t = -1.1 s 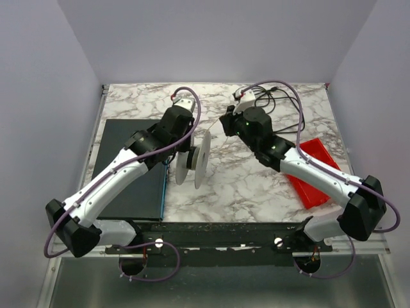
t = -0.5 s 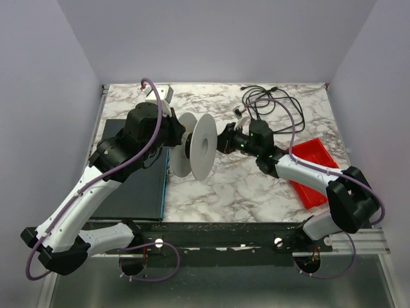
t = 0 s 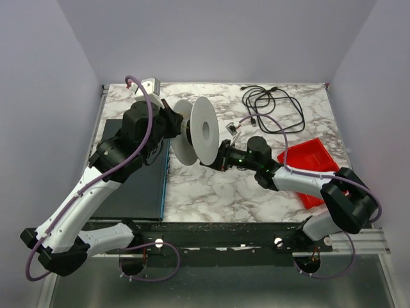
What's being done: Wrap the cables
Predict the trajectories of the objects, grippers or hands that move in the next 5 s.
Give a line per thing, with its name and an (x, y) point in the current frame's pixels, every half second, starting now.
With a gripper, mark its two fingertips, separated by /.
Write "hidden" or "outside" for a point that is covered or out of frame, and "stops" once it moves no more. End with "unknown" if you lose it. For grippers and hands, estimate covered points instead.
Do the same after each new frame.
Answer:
white cable spool: (195, 132) (195, 126) (195, 132) (195, 138) (199, 144) (202, 149) (204, 151) stops
robot's left gripper: (182, 116)/(182, 116) (181, 113)/(181, 113) (186, 117)/(186, 117) (191, 124)/(191, 124) (196, 127)/(196, 127) (198, 135)/(198, 135) (201, 135)/(201, 135) (202, 135)/(202, 135) (210, 142)/(210, 142) (217, 146)/(217, 146) (219, 148)/(221, 151)
robot's right gripper: (200, 162)/(200, 162) (194, 170)/(194, 170) (196, 163)/(196, 163) (198, 166)/(198, 166) (204, 169)/(204, 169) (207, 166)/(207, 166) (208, 163)/(208, 163) (208, 165)/(208, 165) (213, 172)/(213, 172) (216, 175)/(216, 175) (219, 176)/(219, 176)

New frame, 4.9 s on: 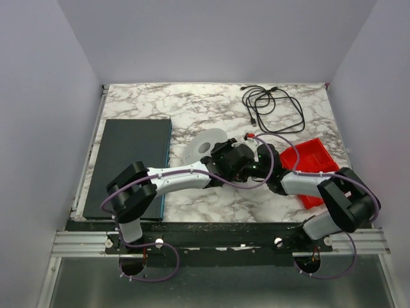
robot's left gripper: (219, 147)/(220, 148) (219, 152)/(222, 155) (221, 154)/(226, 159) (223, 160)/(231, 167) (224, 162)/(231, 169) (224, 162)/(231, 169) (224, 162)/(231, 169) (223, 162)/(232, 171) (223, 162)/(234, 172) (223, 160)/(238, 175) (227, 147)/(245, 160)
robot's right gripper: (219, 175)/(219, 175) (218, 179)/(218, 179) (220, 180)/(220, 180) (224, 178)/(224, 178) (226, 170)/(226, 170) (225, 164)/(225, 165) (225, 162)/(225, 163) (228, 158)/(229, 159) (233, 158)/(234, 159) (243, 158)/(245, 159) (248, 152)/(257, 158)

